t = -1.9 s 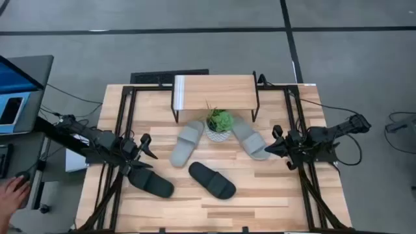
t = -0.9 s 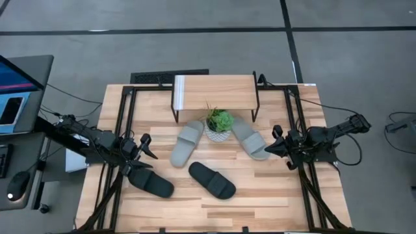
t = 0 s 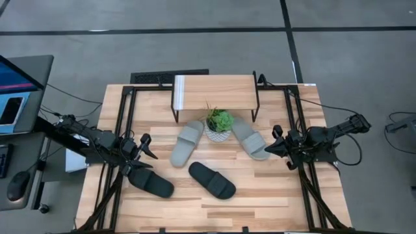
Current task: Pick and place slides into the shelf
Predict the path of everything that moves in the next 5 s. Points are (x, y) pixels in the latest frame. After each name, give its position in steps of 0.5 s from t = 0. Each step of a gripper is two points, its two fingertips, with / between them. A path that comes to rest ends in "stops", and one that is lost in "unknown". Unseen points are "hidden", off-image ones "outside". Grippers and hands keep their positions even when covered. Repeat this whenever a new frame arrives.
robot's left gripper: (158, 160)/(154, 168) (158, 160)/(154, 168) (160, 147)/(159, 155) (155, 125)/(154, 128) (153, 135)/(151, 140) (158, 126)/(160, 133) (175, 136)/(176, 144) (179, 134)/(181, 141) (179, 145)/(180, 153) (174, 161)/(175, 168) (174, 167)/(174, 175)

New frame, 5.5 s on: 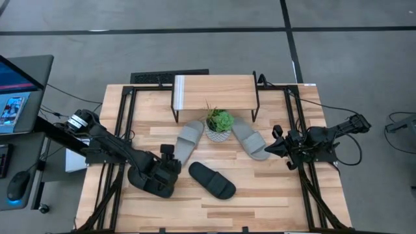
light gray slide sandal: (187, 144) (187, 144) (187, 143) (187, 143) (186, 142) (185, 142) (184, 143) (182, 144) (182, 147) (179, 154) (183, 139)
robot's left gripper: (176, 161)/(175, 169) (176, 160)/(176, 168) (177, 163)/(176, 170) (179, 161)/(178, 168) (178, 164)/(178, 166) (178, 166)/(178, 166) (177, 167)/(177, 167) (179, 165)/(179, 165) (177, 170)/(177, 170) (175, 179)/(175, 179) (184, 171)/(184, 171)

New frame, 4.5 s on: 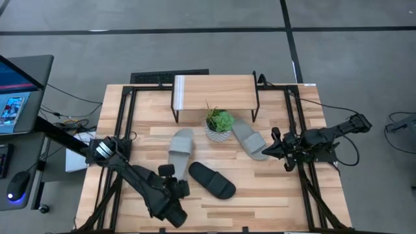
light gray slide sandal: (179, 154) (183, 139) (188, 124) (183, 92) (177, 61) (188, 72) (192, 81) (188, 87) stops
robot's left gripper: (175, 179)/(175, 179) (184, 171)/(184, 171) (185, 158)/(185, 158) (180, 113)/(180, 113) (182, 86)/(182, 86) (188, 90)/(188, 90) (189, 110)/(189, 110) (187, 112)/(187, 112) (185, 113)/(186, 113) (185, 112)/(187, 116) (181, 111)/(185, 120)

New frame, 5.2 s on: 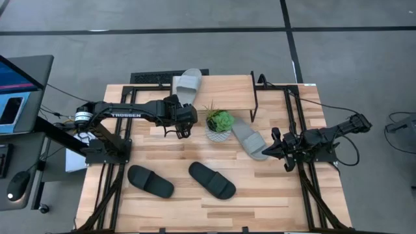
robot's left gripper: (180, 111)/(184, 120) (183, 110)/(187, 119) (181, 114)/(184, 123) (181, 107)/(185, 117) (179, 87)/(185, 97) (168, 91)/(177, 100) (173, 125)/(182, 131) (181, 139)/(189, 145) (184, 153)/(189, 164) (178, 152)/(183, 164) (176, 150)/(180, 162)
robot's right gripper: (262, 153)/(262, 153) (262, 153)/(262, 153) (262, 153)/(262, 153) (262, 153)/(262, 153) (262, 153)/(262, 153) (262, 153)/(262, 153) (264, 156)/(264, 156) (263, 158)/(263, 158) (264, 147)/(264, 147) (268, 144)/(268, 144) (270, 152)/(270, 152)

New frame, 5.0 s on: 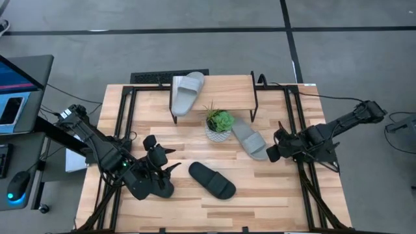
light gray slide sandal: (250, 138) (250, 138) (250, 138) (250, 138) (250, 138) (251, 138) (251, 138) (252, 141) (258, 152) (265, 155) (265, 161)
robot's right gripper: (270, 152)/(270, 152) (268, 157)/(271, 155) (265, 157)/(273, 153) (263, 150)/(271, 147) (264, 154)/(271, 151) (264, 157)/(272, 155) (261, 156)/(269, 153) (267, 156)/(268, 155) (279, 164)/(279, 164) (287, 165)/(287, 165) (292, 160)/(292, 160)

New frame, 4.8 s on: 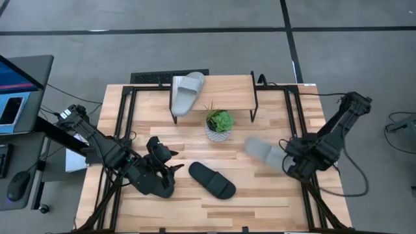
light gray slide sandal: (270, 155) (257, 170) (246, 170) (242, 164) (238, 154) (235, 148) (233, 148) (232, 149) stops
robot's left gripper: (179, 153)/(184, 164) (184, 155)/(189, 165) (202, 165)/(202, 176) (209, 155)/(208, 160) (219, 139)/(217, 149) (229, 125)/(227, 131) (237, 142)/(234, 149) (238, 145)/(234, 151) (232, 145)/(228, 151) (232, 142)/(229, 149) (234, 145)/(234, 147)
robot's right gripper: (296, 158)/(296, 158) (285, 159)/(285, 159) (270, 149)/(270, 149) (263, 138)/(263, 138) (260, 125)/(260, 125) (260, 130)/(260, 130) (259, 131)/(259, 131) (248, 129)/(248, 129) (248, 129)/(248, 129) (248, 133)/(248, 133) (248, 133)/(248, 133)

